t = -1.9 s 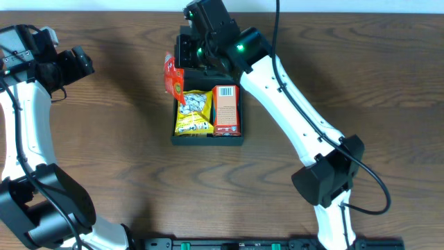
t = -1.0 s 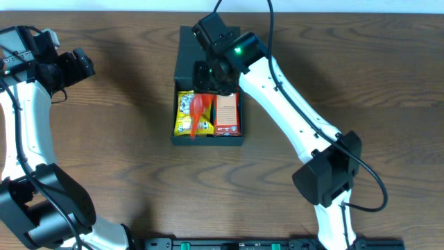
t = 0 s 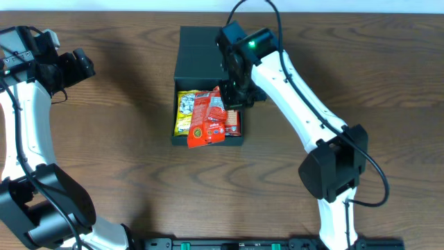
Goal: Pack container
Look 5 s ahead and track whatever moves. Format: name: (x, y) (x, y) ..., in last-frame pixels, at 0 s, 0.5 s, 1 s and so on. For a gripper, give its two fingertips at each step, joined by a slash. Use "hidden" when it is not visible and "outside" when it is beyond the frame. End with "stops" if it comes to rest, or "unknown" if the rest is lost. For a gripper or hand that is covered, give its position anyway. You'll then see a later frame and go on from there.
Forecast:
red snack bag: (207, 118) (207, 119) (204, 116) (199, 112) (196, 110) (194, 109) stops
robot's left gripper: (61, 77)/(91, 63) (61, 77)/(91, 63) (61, 77)/(91, 63) (61, 77)/(91, 63) (61, 77)/(91, 63) (61, 77)/(91, 63) (61, 77)/(91, 63) (64, 78)/(93, 64) (118, 42)/(118, 42) (165, 28)/(166, 28) (165, 46)/(166, 45)
robot's right gripper: (235, 109)/(235, 109) (221, 111)/(221, 111) (213, 106)/(213, 106) (215, 106)/(215, 106) (215, 109)/(215, 109) (202, 127)/(202, 127) (199, 127)/(199, 127) (227, 60)/(227, 60) (262, 44)/(262, 44) (261, 53)/(261, 53) (260, 53)/(260, 53)

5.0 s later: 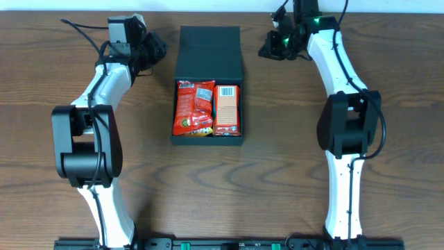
dark green box with hinged lid: (208, 86) (208, 86) (207, 85) (205, 79) (205, 73) (206, 71) (205, 89) (205, 109) (206, 115) stops
robot's left gripper: (165, 46)/(166, 45) (170, 60)/(170, 60) (172, 63)/(172, 63) (169, 62)/(169, 62) (170, 46)/(171, 45) (178, 39)/(179, 39) (181, 44)/(181, 44) (183, 47)/(183, 47) (181, 40)/(181, 40) (170, 30)/(170, 30) (167, 42)/(172, 42)
robot's right gripper: (260, 53)/(260, 53) (247, 68)/(247, 68) (239, 70)/(239, 70) (236, 62)/(236, 62) (236, 61)/(236, 61) (233, 59)/(233, 59) (233, 56)/(233, 56) (234, 55)/(234, 55) (272, 54)/(272, 54) (305, 41)/(305, 41) (331, 36)/(331, 36)

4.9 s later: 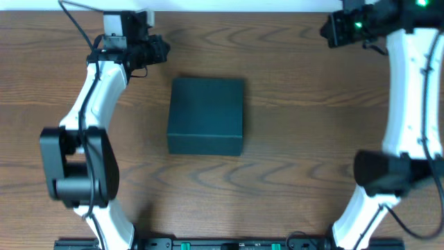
robot's left gripper: (166, 46)/(168, 46) (171, 51)/(172, 51) (207, 95)/(207, 95) (210, 109)/(211, 109) (209, 112)/(210, 113) (209, 112)/(209, 113) (209, 113)/(209, 113) (208, 113)/(208, 113) (199, 95)/(199, 95) (156, 63)/(190, 77) (154, 68)/(189, 78)
robot's right gripper: (323, 31)/(323, 31) (320, 86)/(320, 86) (263, 141)/(263, 141) (255, 149)/(255, 149) (220, 156)/(220, 156) (219, 153)/(219, 153) (215, 150)/(215, 150) (222, 150)/(222, 150) (285, 126)/(285, 126) (283, 134)/(323, 129) (285, 145)/(326, 139)

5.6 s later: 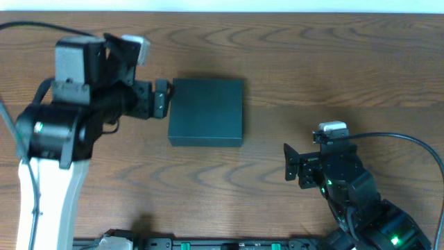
robot's left gripper: (133, 80)/(172, 88) (63, 132)/(111, 126) (89, 162)/(125, 151) (98, 164)/(130, 153) stops
robot's right gripper: (285, 145)/(326, 139) (285, 145)/(326, 139) (285, 145)/(326, 139) (285, 145)/(326, 139) (285, 145)/(326, 139) (285, 145)/(326, 139) (294, 153)/(335, 146) (314, 166)/(354, 162) (306, 179)/(342, 174) (302, 181)/(337, 176) (302, 181)/(337, 176)

